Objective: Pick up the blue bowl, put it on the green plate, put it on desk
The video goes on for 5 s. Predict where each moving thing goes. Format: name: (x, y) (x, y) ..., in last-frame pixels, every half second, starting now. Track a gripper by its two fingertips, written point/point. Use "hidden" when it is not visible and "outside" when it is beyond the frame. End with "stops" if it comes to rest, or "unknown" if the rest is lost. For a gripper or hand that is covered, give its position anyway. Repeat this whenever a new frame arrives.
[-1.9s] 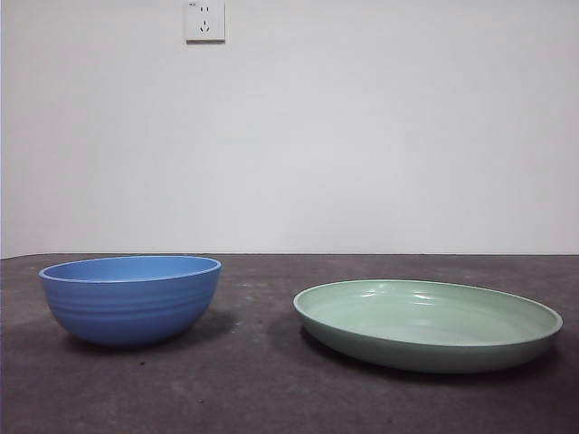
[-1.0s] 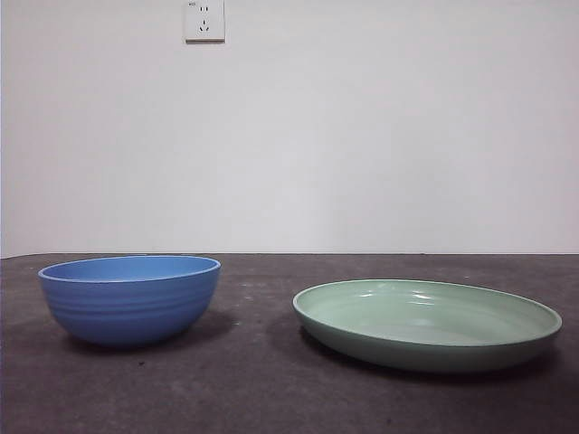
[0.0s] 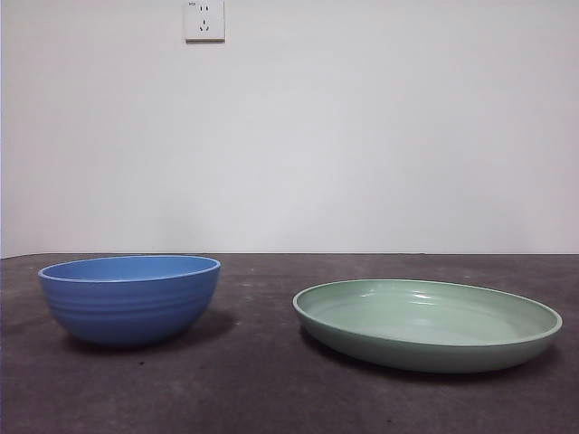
blue bowl: (129, 299) (129, 299) (129, 299) (129, 299) (129, 299) (129, 299) (124, 290) (215, 225) (358, 223) (426, 289) (417, 294)
left gripper: outside (48, 4)/(51, 1) (28, 25)/(32, 21) (10, 49)/(41, 25) (2, 130)/(81, 72) (14, 255)/(96, 206) (29, 284)/(66, 273) (129, 215)/(144, 216) (275, 211)/(289, 213) (336, 263)/(365, 261) (312, 242)/(397, 225)
right gripper: outside (540, 1)/(543, 6) (557, 23)/(561, 28) (571, 42)/(574, 47) (576, 52)/(577, 56) outside outside outside outside outside outside

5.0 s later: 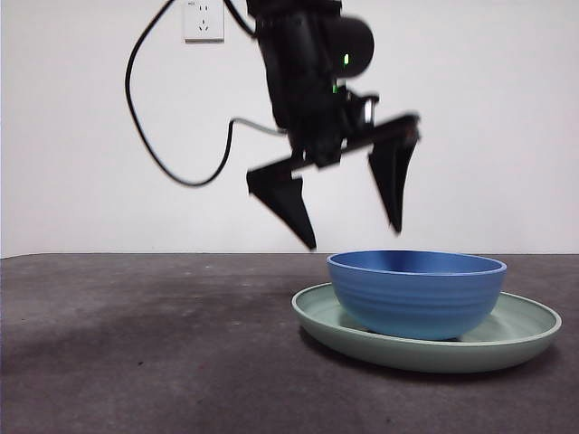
left gripper: (313, 250)/(398, 233) (277, 65)/(362, 20) outside outside outside outside outside outside outside outside outside
right gripper: outside outside outside outside outside outside (569, 212)/(577, 226) (541, 263)/(577, 283) (517, 288)/(573, 309) (503, 308)/(562, 321) (510, 324)/(537, 322)

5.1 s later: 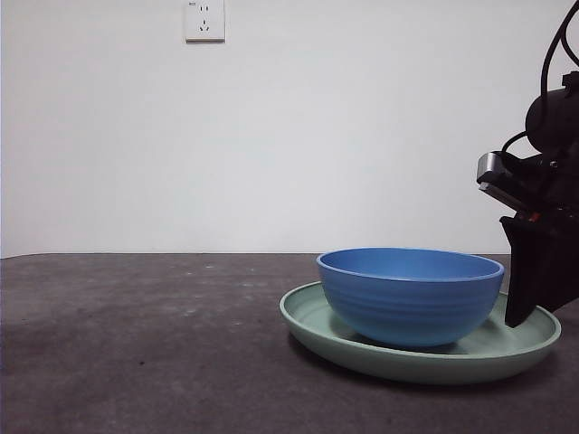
blue bowl: (410, 296) (315, 224) (218, 298) (218, 301) (227, 300) stops
green plate: (420, 331) (321, 256) (220, 334) (220, 335) (230, 334) stops
right gripper: (511, 325)/(534, 321) (412, 242)/(431, 237) (330, 319)/(349, 314) (325, 310)/(362, 325) (359, 124)/(441, 149) outside outside outside outside outside outside

